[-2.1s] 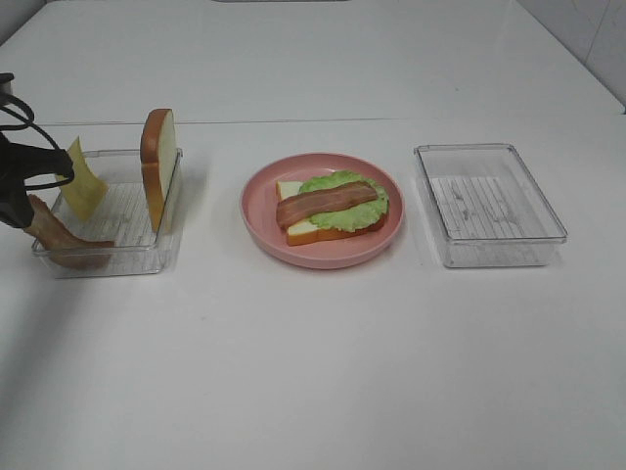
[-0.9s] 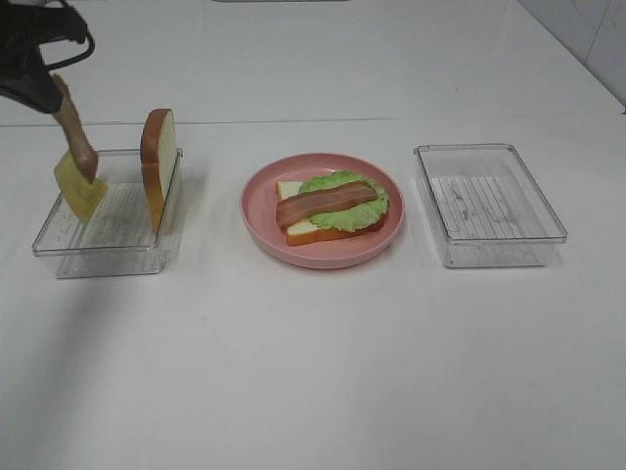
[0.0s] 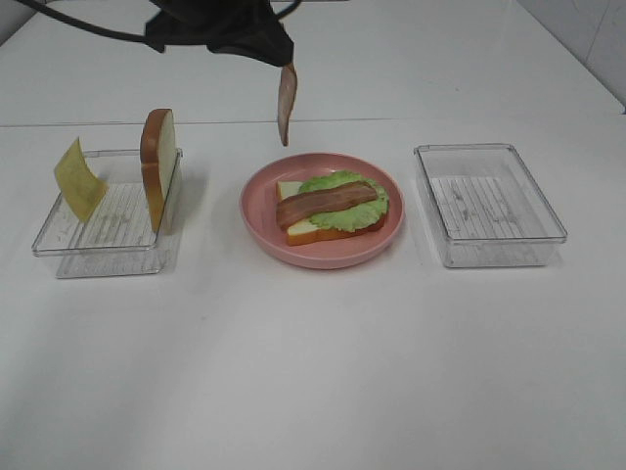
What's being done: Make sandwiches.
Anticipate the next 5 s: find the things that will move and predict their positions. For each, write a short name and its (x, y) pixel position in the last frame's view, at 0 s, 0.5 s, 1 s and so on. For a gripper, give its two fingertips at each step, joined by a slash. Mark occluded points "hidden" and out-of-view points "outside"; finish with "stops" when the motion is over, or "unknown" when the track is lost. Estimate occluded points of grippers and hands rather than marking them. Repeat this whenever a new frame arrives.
bacon strip: (287, 98) (353, 131) (365, 173) (352, 191) (345, 198) (342, 203) stops
black robot gripper: (285, 67)/(292, 60) (349, 110)/(356, 104) (338, 162)/(346, 156) (309, 183)/(317, 178) (282, 172)/(331, 169) (238, 113)/(320, 117) (159, 52)/(251, 60) (53, 64)/(152, 70) (3, 111)/(79, 112) (5, 167)/(97, 157) (25, 177)/(112, 164)

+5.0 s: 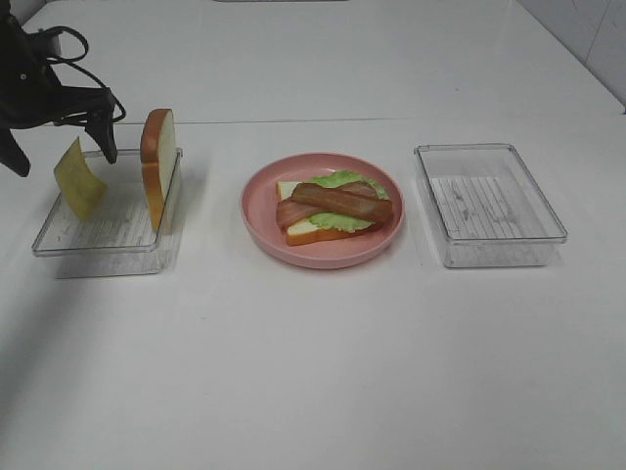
yellow cheese slice: (80, 181) (80, 181) (80, 181) (75, 160) (62, 32) (220, 11) (355, 5) (367, 98) (363, 173) (354, 204) (347, 204)
black robot gripper: (25, 177)/(112, 164) (34, 187)/(114, 175) (64, 182)/(74, 179) (60, 162)/(69, 160) (46, 27)/(55, 25) outside outside (359, 134)/(370, 130) (348, 172)/(358, 168) (332, 207)/(341, 205) (320, 203)/(331, 203)

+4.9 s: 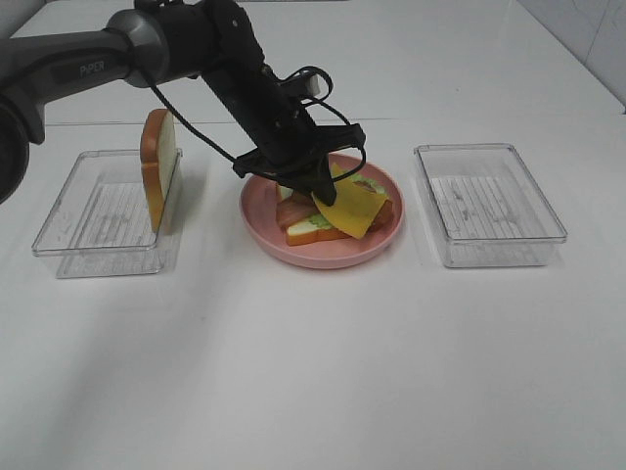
white bread slice: (159, 169) (159, 169) (159, 169) (159, 169) (159, 169) (159, 169) (159, 169) (159, 169) (151, 165) (138, 125) (171, 72)
black robot gripper: (323, 205)/(332, 204) (308, 199)/(330, 201) (294, 158)/(360, 150) (264, 98)/(338, 95) outside (135, 21)/(226, 22) (107, 77)/(195, 78) (108, 144)/(191, 146) (120, 166)/(171, 169) (117, 121)/(140, 124) (145, 70)/(170, 72)

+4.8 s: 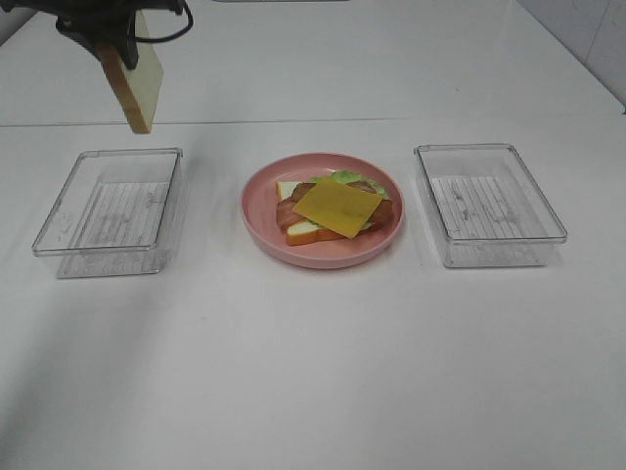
white bread slice: (132, 70) (230, 75) (310, 107) (340, 160) (334, 180) (323, 186) stops
black robot gripper: (107, 65)/(132, 69) (202, 78)/(226, 77) (280, 114)/(304, 110) (312, 164)/(335, 162) (297, 187)/(334, 177) (256, 174)/(319, 158) (204, 111)/(284, 104) (132, 62)/(229, 64) (12, 67)/(124, 77) outside outside

